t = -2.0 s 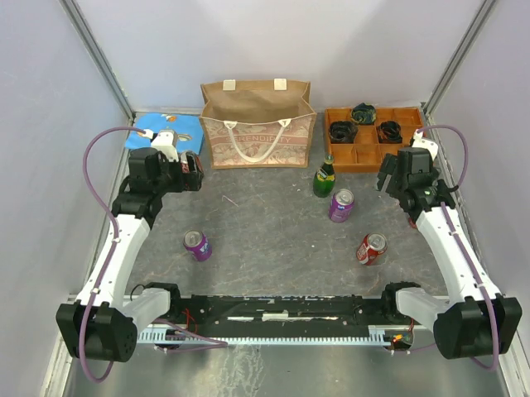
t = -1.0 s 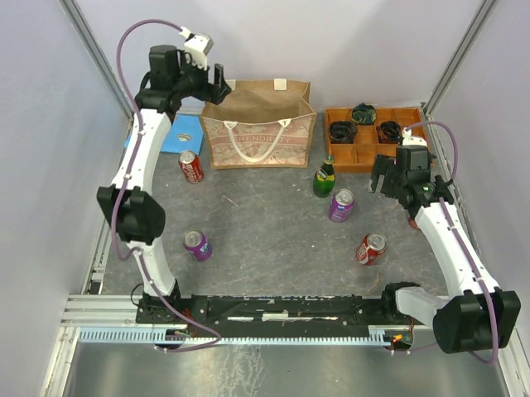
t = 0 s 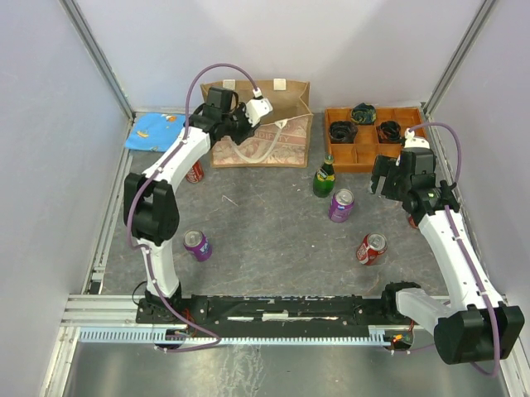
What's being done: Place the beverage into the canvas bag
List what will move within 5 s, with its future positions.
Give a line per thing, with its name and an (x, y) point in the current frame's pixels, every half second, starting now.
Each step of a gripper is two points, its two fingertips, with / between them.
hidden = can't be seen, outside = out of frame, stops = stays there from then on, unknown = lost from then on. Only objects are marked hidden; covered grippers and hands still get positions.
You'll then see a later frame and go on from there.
canvas tote bag: (258, 123) (256, 141) (253, 140) (261, 190) (269, 218) (276, 225) (280, 215) (280, 202) (280, 201) (277, 202) (270, 206)
robot's left gripper: (251, 130)/(253, 134) (243, 131)/(243, 131) (239, 136)/(239, 136) (242, 178)/(242, 178) (248, 211)/(248, 211) (255, 212)/(255, 212) (264, 158)/(259, 185) (231, 105)/(251, 120) (232, 182)/(252, 178) (260, 192)/(265, 191) (217, 189)/(217, 189)
robot's right gripper: (372, 184)/(401, 189) (371, 184)/(401, 189) (372, 180)/(402, 185) (364, 147)/(392, 150) (331, 157)/(355, 153) (290, 189)/(311, 180) (297, 194)/(297, 194) (297, 187)/(297, 187) (298, 187)/(298, 187) (296, 186)/(296, 186) (310, 181)/(310, 181)

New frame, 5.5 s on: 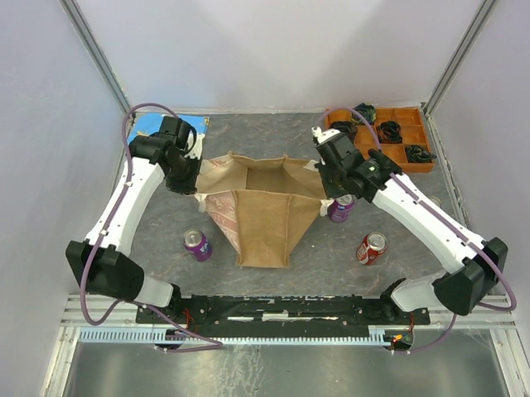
canvas tote bag: (263, 209) (266, 213) (268, 218) (266, 214) (266, 214) (266, 214) (265, 216) (264, 220) (263, 220) stops
green glass bottle: hidden hidden hidden (324, 177) (324, 177) (324, 177) (324, 177) (324, 177) (328, 172) (333, 164) (337, 155)
robot's left gripper: (191, 195)/(191, 195) (200, 203)/(200, 203) (194, 203)/(211, 207) (196, 177)/(220, 184) (245, 111)/(268, 127) (340, 134)/(359, 152) (331, 136)/(351, 151) (321, 155)/(340, 169) (329, 158)/(336, 162) (338, 147)/(344, 152) (345, 129)/(352, 134)
robot's right gripper: (333, 189)/(333, 189) (333, 191)/(333, 191) (325, 205)/(339, 200) (317, 179)/(347, 171) (345, 152)/(378, 152) (406, 163)/(444, 175) (415, 182)/(452, 195) (417, 185)/(455, 200) stops

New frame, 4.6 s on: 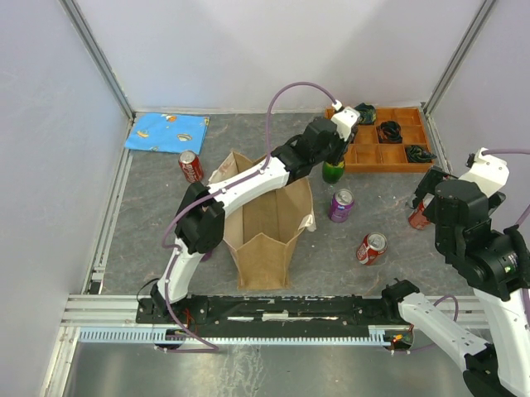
canvas tote bag: (261, 219) (259, 218) (259, 218) (260, 218) (260, 218) (262, 217) (266, 211) stops
green glass bottle: (334, 163) (338, 154) (291, 118) (279, 147) (273, 184) (273, 189) (273, 186) stops
robot's left gripper: (340, 144)/(346, 148) (344, 129)/(350, 134) (291, 91)/(299, 97) (258, 145)/(265, 152) (270, 176)/(276, 182) (276, 173)/(282, 178) (277, 169)/(282, 174) (273, 162)/(288, 175) (257, 130)/(276, 144) (180, 125)/(204, 130) (176, 147)/(199, 149)
robot's right gripper: (420, 187)/(457, 202) (418, 185)/(455, 200) (398, 179)/(434, 190) (376, 171)/(411, 179) (373, 170)/(406, 177) (378, 173)/(412, 182) (379, 174)/(412, 183) (379, 174)/(413, 183) (378, 176)/(412, 185) (373, 177)/(406, 186) (370, 183)/(403, 190)

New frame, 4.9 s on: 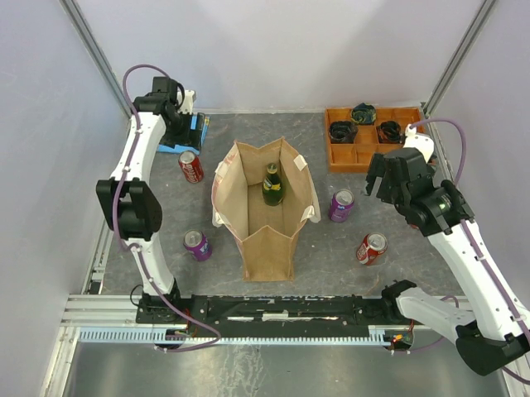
canvas tote bag: (266, 209) (266, 209) (266, 209) (266, 209) (266, 209) (266, 209) (265, 209) (259, 207) stops
red cola can: (190, 167) (190, 167) (190, 167) (199, 164) (229, 143) (255, 150) (254, 192) stops
robot's left gripper: (176, 147)/(200, 149) (177, 158)/(200, 161) (179, 162)/(198, 164) (178, 159)/(196, 162) (182, 112)/(202, 120) (243, 137)/(254, 156) (250, 176)/(258, 192) (249, 181)/(259, 196) (251, 178)/(261, 193) (249, 180)/(260, 197) (246, 183)/(260, 202)
robot's right gripper: (370, 182)/(403, 190) (372, 186)/(405, 194) (373, 189)/(406, 197) (373, 189)/(406, 198) (368, 190)/(401, 197) (368, 190)/(400, 197) (369, 189)/(402, 197) (374, 191)/(407, 199) stops

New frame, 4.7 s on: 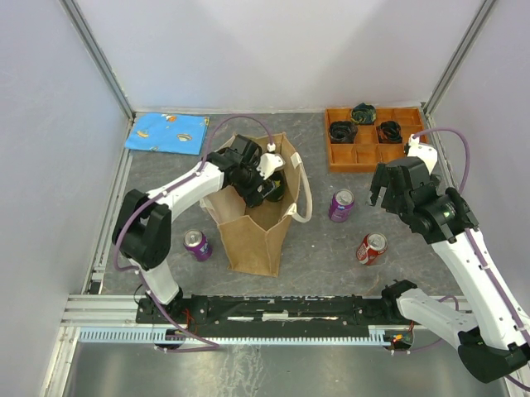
purple soda can: (341, 206) (341, 206) (341, 206) (341, 206) (341, 206) (342, 206) (342, 203) (344, 167) (316, 145) (286, 171) (277, 190)
robot's left gripper: (247, 185)/(260, 203) (245, 180)/(260, 200) (244, 167)/(261, 188) (208, 144)/(232, 155) (191, 152)/(217, 159) (193, 156)/(218, 163) (196, 157)/(220, 166) (228, 172)/(237, 197) (237, 219)/(238, 243) (237, 234)/(234, 255) (239, 234)/(235, 257)
robot's right gripper: (375, 193)/(408, 201) (375, 193)/(408, 201) (375, 193)/(408, 201) (358, 193)/(390, 198) (336, 194)/(364, 196) (333, 206)/(359, 208) (334, 205)/(354, 206) (337, 160)/(359, 162) (307, 150)/(330, 148) (280, 173)/(301, 168) (268, 194)/(287, 188)

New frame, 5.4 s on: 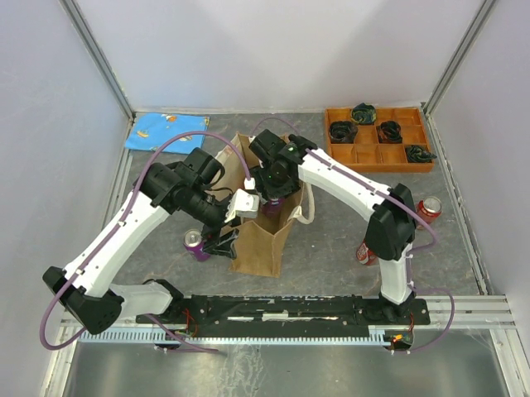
purple soda can: (197, 246) (197, 246) (197, 246) (197, 246) (197, 246) (197, 246) (197, 246) (197, 244) (189, 217) (163, 146) (229, 175)
robot's left gripper: (241, 231)/(237, 257) (243, 229)/(239, 255) (244, 229)/(239, 256) (252, 206)/(252, 237) (247, 172)/(257, 205) (159, 166)/(185, 178) (181, 230)/(196, 250) (187, 230)/(199, 251) (188, 228)/(200, 242) (131, 153)/(153, 157) (240, 154)/(254, 170)
robot's right gripper: (265, 203)/(284, 196) (266, 206)/(284, 198) (265, 205)/(283, 197) (264, 204)/(287, 195) (259, 183)/(286, 173) (297, 126)/(330, 124) (327, 144)/(359, 145) (328, 145)/(361, 147) (329, 148)/(362, 150) (331, 148)/(363, 150) (335, 155)/(368, 157)

